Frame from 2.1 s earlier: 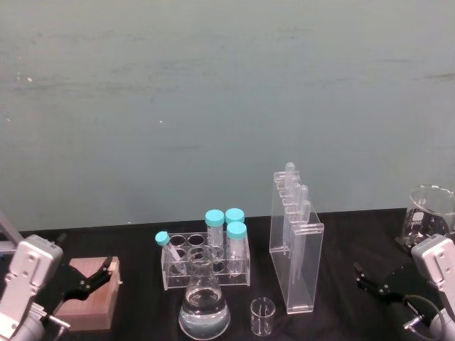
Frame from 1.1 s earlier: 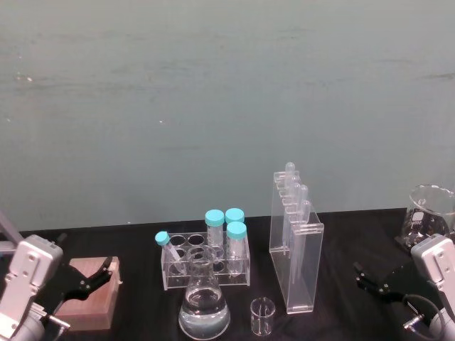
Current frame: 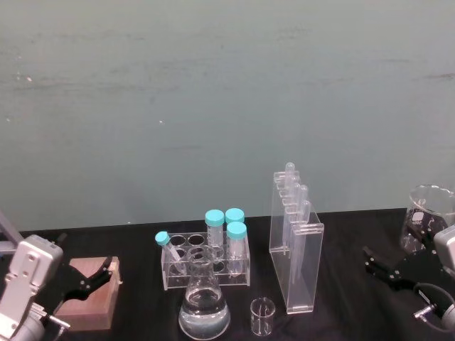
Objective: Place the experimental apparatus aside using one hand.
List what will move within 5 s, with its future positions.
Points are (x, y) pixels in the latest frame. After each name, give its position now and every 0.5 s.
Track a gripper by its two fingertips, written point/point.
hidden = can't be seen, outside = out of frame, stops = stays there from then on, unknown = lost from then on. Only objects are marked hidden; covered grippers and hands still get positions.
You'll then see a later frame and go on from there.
right gripper: (365, 249)/(408, 227) (360, 241)/(406, 216) (347, 235)/(394, 208) (322, 228)/(368, 201) (301, 221)/(347, 196) (294, 218)/(341, 198) (297, 223)/(345, 207) (295, 224)/(343, 211) (292, 222)/(339, 210) (289, 220)/(335, 209) (285, 218)/(331, 208)

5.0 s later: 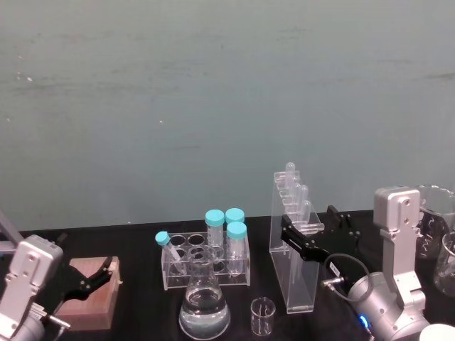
right gripper: (285, 218)/(331, 208) (281, 217)/(327, 209) (280, 218)/(326, 210) (278, 217)/(324, 210) (277, 216)/(323, 210) (276, 215)/(323, 209) (276, 215)/(322, 208) (276, 214)/(322, 208) (280, 214)/(319, 208) (284, 213)/(315, 208) (285, 212)/(315, 208)

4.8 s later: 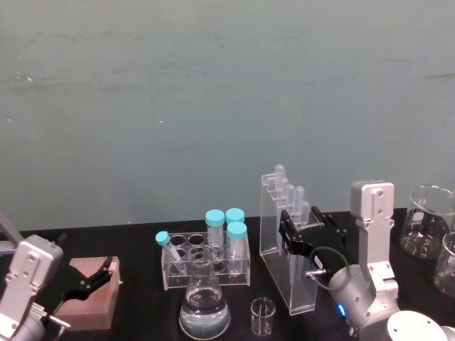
clear acrylic rack with pipettes: (290, 242) (292, 241) (295, 240) (300, 237) (307, 234) (322, 231) (338, 228) (352, 225) (365, 222) (378, 220) (391, 220)
right gripper: (284, 212)/(314, 208) (285, 211)/(315, 207) (289, 209)/(319, 205) (294, 205)/(324, 202) (301, 202)/(332, 199) (316, 200)/(347, 198) (333, 196)/(364, 195) (348, 193)/(379, 192) (360, 192)/(392, 190) (375, 190)/(406, 189) (387, 190)/(419, 188)

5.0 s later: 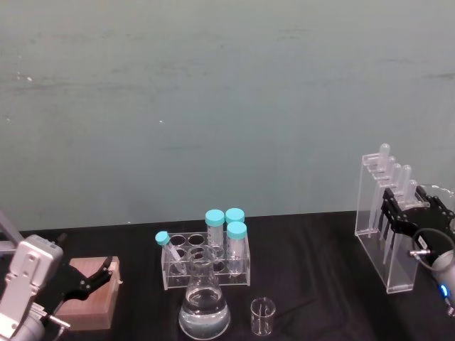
clear acrylic rack with pipettes: (391, 220) (397, 222) (399, 223) (401, 224) (401, 226) stops
right gripper: (387, 190)/(419, 188) (394, 192)/(425, 190) (397, 193)/(429, 191) (400, 194)/(432, 193) (401, 195)/(432, 195) (401, 198)/(432, 198) (401, 199)/(433, 199) (400, 199)/(432, 199) (400, 200)/(431, 199) (397, 201)/(434, 200) (393, 200)/(438, 199)

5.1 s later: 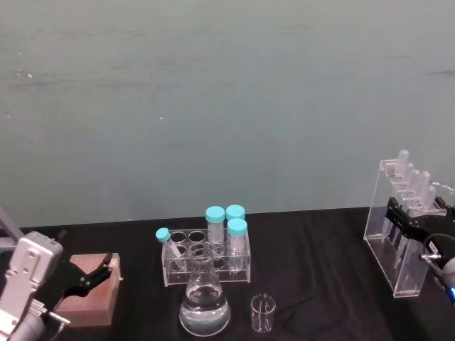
right gripper: (392, 200)/(439, 199) (392, 199)/(438, 198) (392, 199)/(438, 199) (393, 201)/(440, 200) (395, 201)/(442, 199) (398, 202)/(446, 201) (399, 202)/(449, 200) (398, 201)/(450, 196) (386, 204)/(437, 195) (368, 209)/(415, 195) (349, 215)/(393, 196)

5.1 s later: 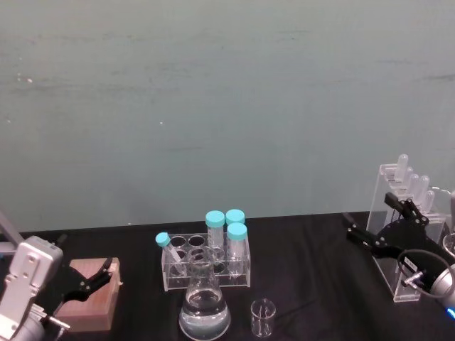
right gripper: (346, 216)/(389, 196) (331, 230)/(369, 206) (316, 243)/(349, 215) (302, 259)/(331, 228) (288, 272)/(314, 238) (276, 283)/(297, 246) (265, 298)/(284, 256) (258, 313)/(274, 267) (255, 316)/(270, 272) (252, 320)/(266, 276) (250, 323)/(262, 279)

